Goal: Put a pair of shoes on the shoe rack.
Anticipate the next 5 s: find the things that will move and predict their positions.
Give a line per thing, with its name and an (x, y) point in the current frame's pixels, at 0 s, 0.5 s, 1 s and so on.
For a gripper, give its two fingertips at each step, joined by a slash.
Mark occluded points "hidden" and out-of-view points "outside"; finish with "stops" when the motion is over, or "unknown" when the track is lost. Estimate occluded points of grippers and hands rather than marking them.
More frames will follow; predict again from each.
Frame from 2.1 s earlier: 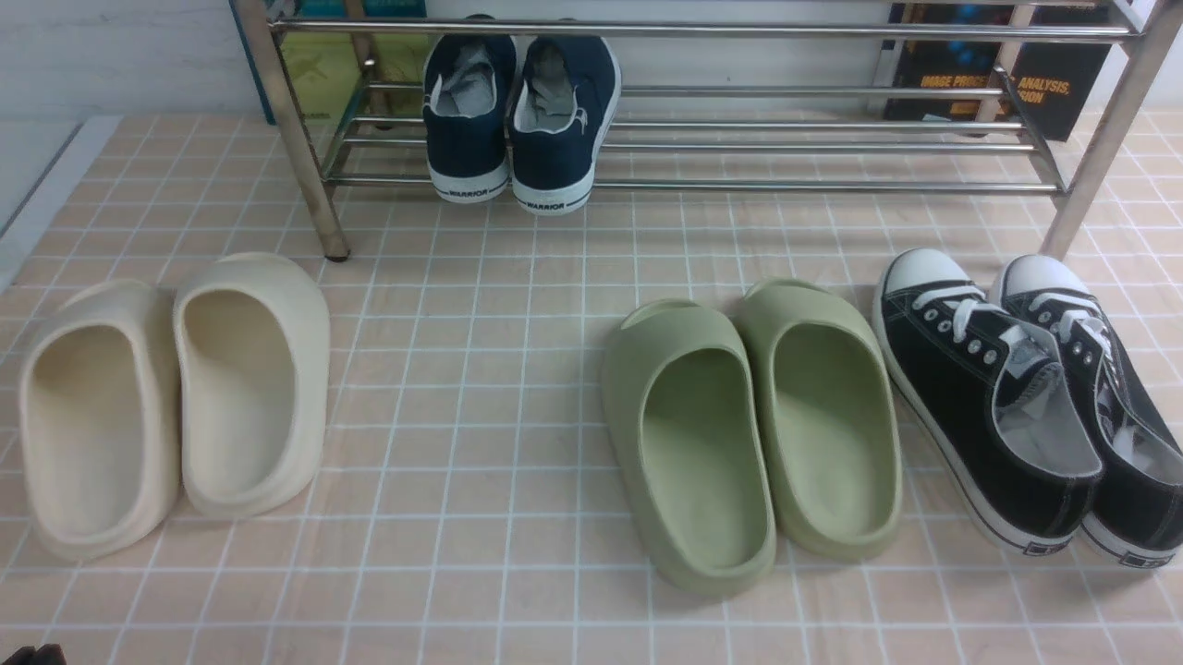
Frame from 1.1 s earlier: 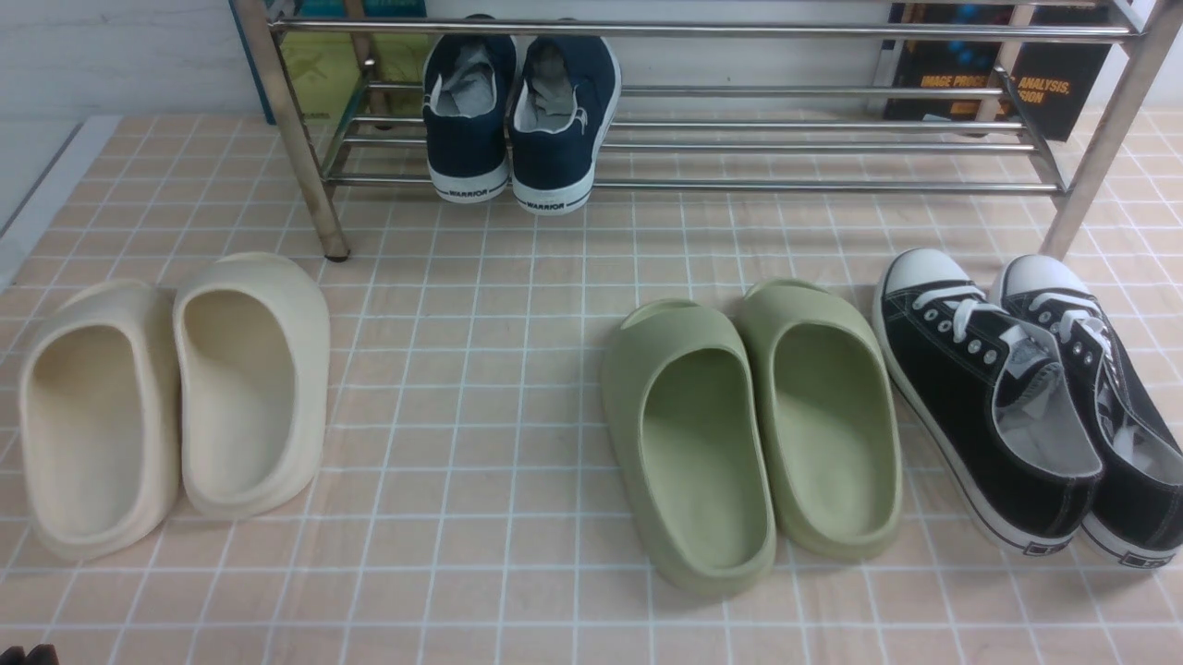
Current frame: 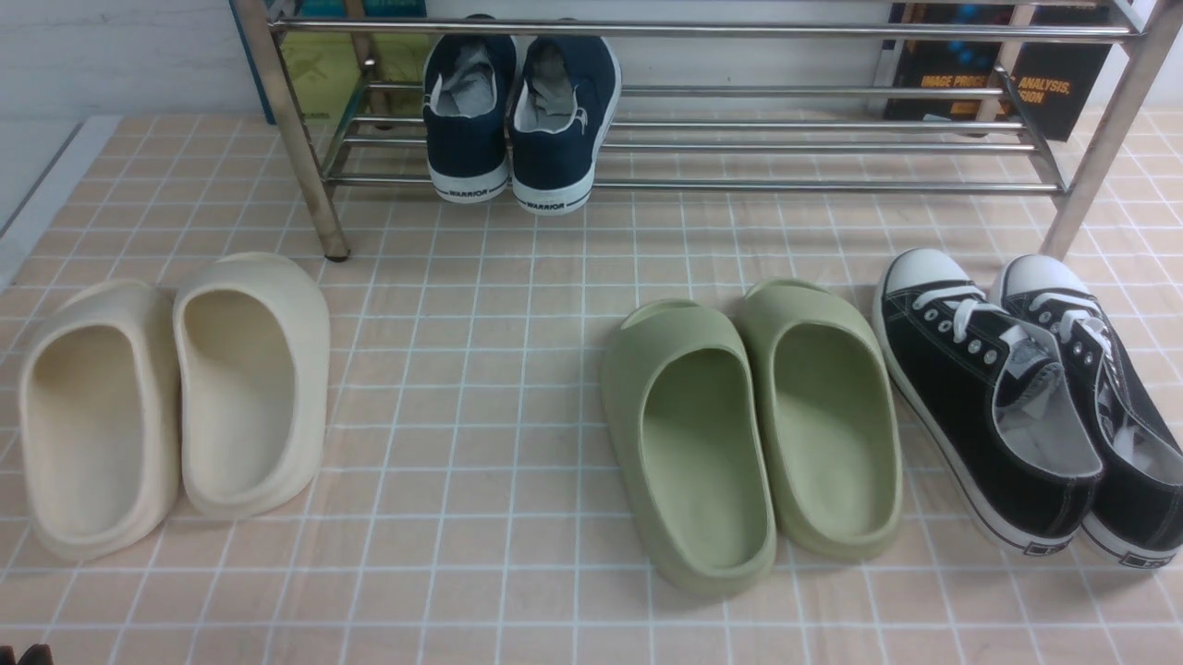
black canvas sneaker: (985, 401) (985, 401) (985, 401) (985, 401) (985, 401) (985, 401) (985, 401) (984, 398) (961, 349) (910, 237) (860, 126)
robot's right gripper: outside outside outside outside outside outside (1083, 428)/(1090, 425) (986, 486)/(1033, 464) (976, 394)/(979, 393) (903, 257)/(905, 256) (839, 185)/(845, 183)

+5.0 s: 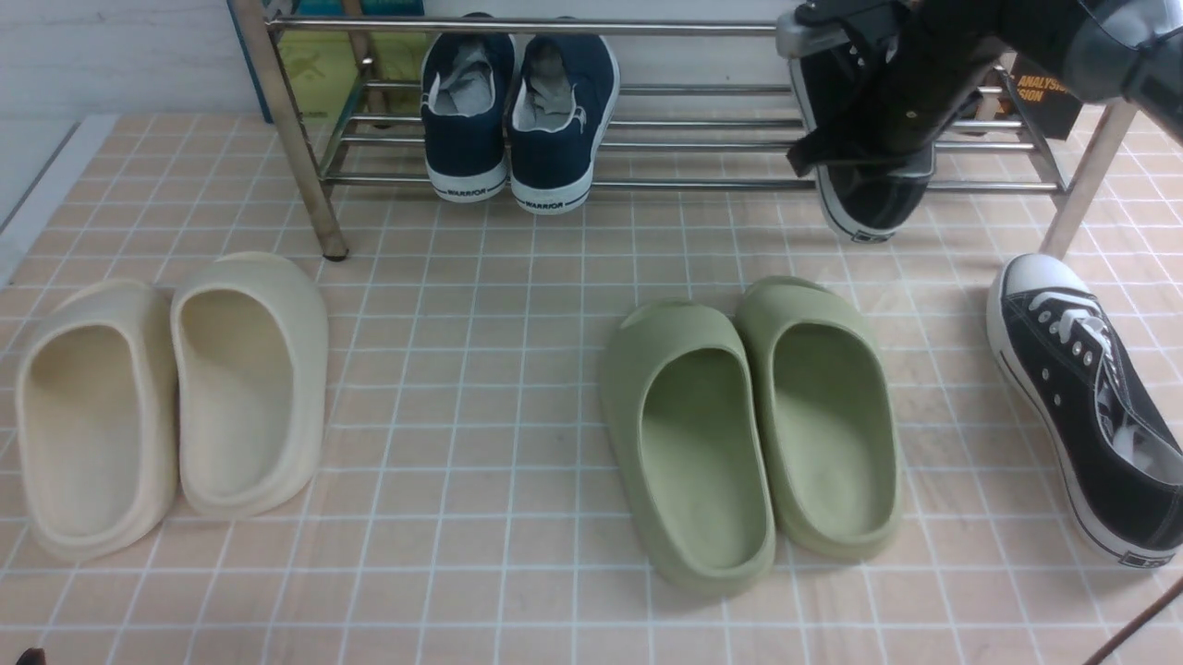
black canvas sneaker: (860, 126) (840, 129) stops
black canvas sneaker: (1094, 406) (1094, 406) (1094, 406) (1094, 406) (1094, 406) (1094, 406) (1094, 406) (1089, 337) (1083, 251) (1026, 174) (956, 118)
robot's right gripper: (839, 185)/(845, 183) (836, 155)/(896, 136) (897, 229)/(899, 228) (855, 227)/(856, 227) (892, 201)/(907, 194) (1063, 355)/(1109, 334) (1118, 447)/(1177, 432) (1061, 488)/(1092, 480) (1078, 311)/(1081, 311) (1009, 219)/(1012, 218) (940, 159)/(943, 157)

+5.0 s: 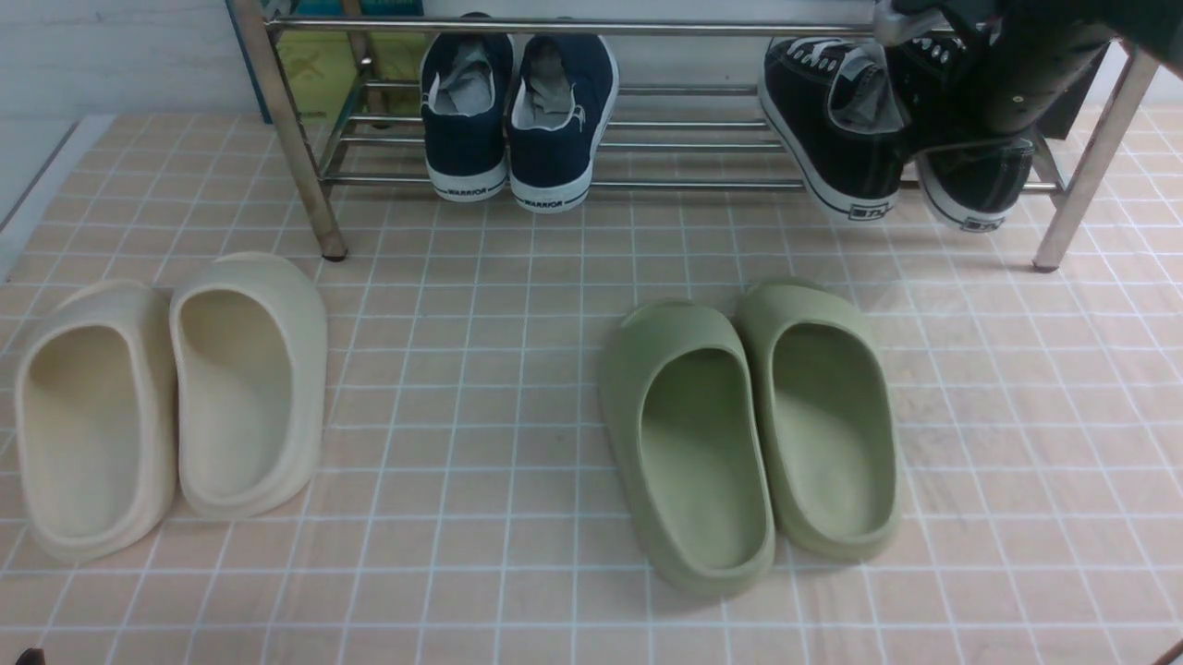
robot's right gripper: (940, 159)/(943, 157) (923, 146)/(969, 122) (1059, 75)/(1085, 65) outside outside outside outside outside stops

